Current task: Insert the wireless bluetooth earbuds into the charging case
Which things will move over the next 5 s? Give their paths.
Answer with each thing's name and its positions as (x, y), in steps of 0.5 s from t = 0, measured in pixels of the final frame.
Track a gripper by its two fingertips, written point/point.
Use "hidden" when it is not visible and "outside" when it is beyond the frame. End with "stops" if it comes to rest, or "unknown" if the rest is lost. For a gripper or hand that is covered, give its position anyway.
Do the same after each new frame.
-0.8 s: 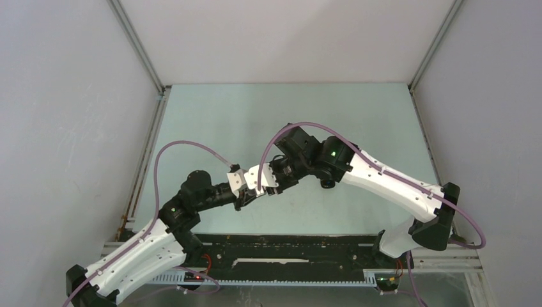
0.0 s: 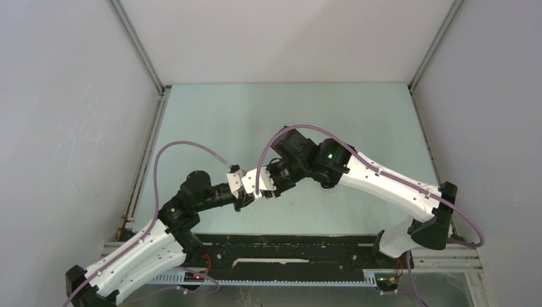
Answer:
white earbud charging case: hidden (266, 183) (267, 183) (268, 186) (270, 185) (272, 182) (288, 181) (304, 180) (309, 183) stops
robot's left gripper: (265, 188)/(266, 192) (265, 188)/(266, 192) (266, 188)/(267, 192) (267, 191)/(269, 194) (267, 190)/(269, 194) (272, 184)/(274, 187) (303, 168)/(306, 169) (313, 178)/(316, 178) (305, 191)/(312, 190) (293, 187)/(303, 187) (232, 147)/(256, 147)
robot's right gripper: (267, 189)/(264, 182) (273, 183)/(270, 175) (289, 181)/(286, 159) (279, 206)/(271, 184) (282, 197)/(277, 176) (303, 158)/(313, 136) (319, 140)/(336, 122) (320, 139)/(337, 120) (320, 139)/(336, 121) (320, 139)/(337, 122) (332, 131)/(351, 119)

